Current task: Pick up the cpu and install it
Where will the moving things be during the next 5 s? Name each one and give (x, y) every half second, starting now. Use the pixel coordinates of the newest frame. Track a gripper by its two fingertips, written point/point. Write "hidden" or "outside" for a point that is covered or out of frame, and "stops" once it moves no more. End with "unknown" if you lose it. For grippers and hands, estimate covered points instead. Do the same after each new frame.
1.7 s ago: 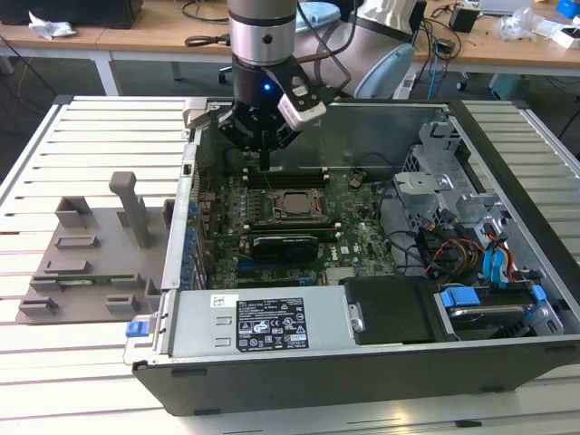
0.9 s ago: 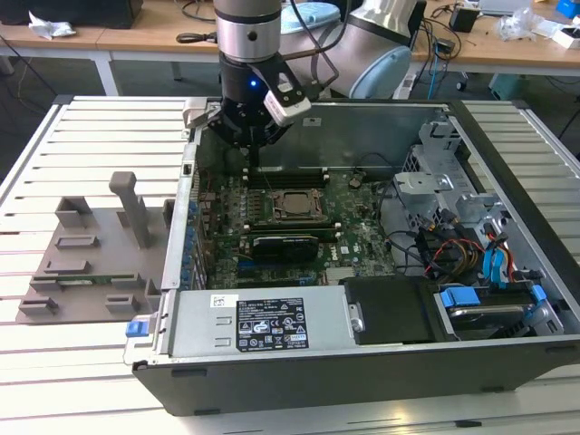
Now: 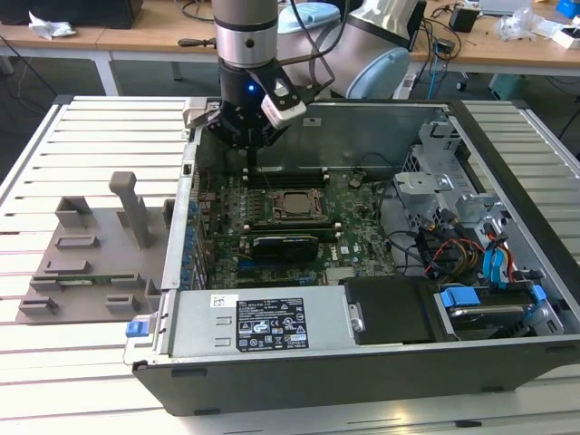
metal CPU socket lever: (266, 179) (269, 179) (271, 178) (273, 178) (277, 178) (283, 179) (289, 181) stops
gripper: (253, 166)/(253, 166) (257, 166)/(257, 166) (263, 166)/(263, 166) (269, 166)/(268, 166) (275, 166)/(274, 166) (281, 166)/(280, 166) (286, 166)/(286, 166) (286, 167)/(286, 167) (287, 169)/(286, 169) (287, 171)/(287, 171) (288, 175)/(287, 175)

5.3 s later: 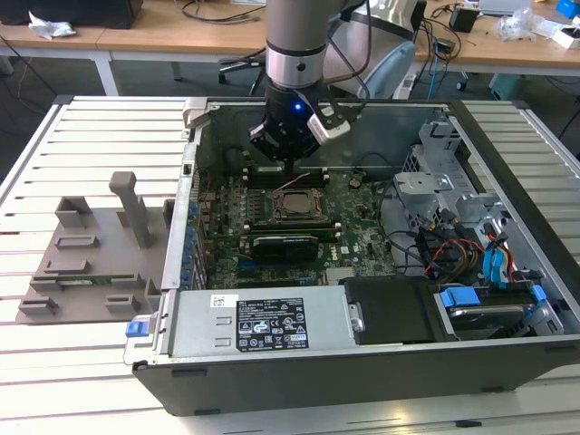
gripper: (288, 176)/(287, 176) (286, 178)/(286, 178) (284, 184)/(284, 184) (286, 185)/(286, 185) (292, 187)/(291, 187) (294, 188)/(294, 188) (298, 188)/(298, 188) (301, 189)/(301, 189) stops

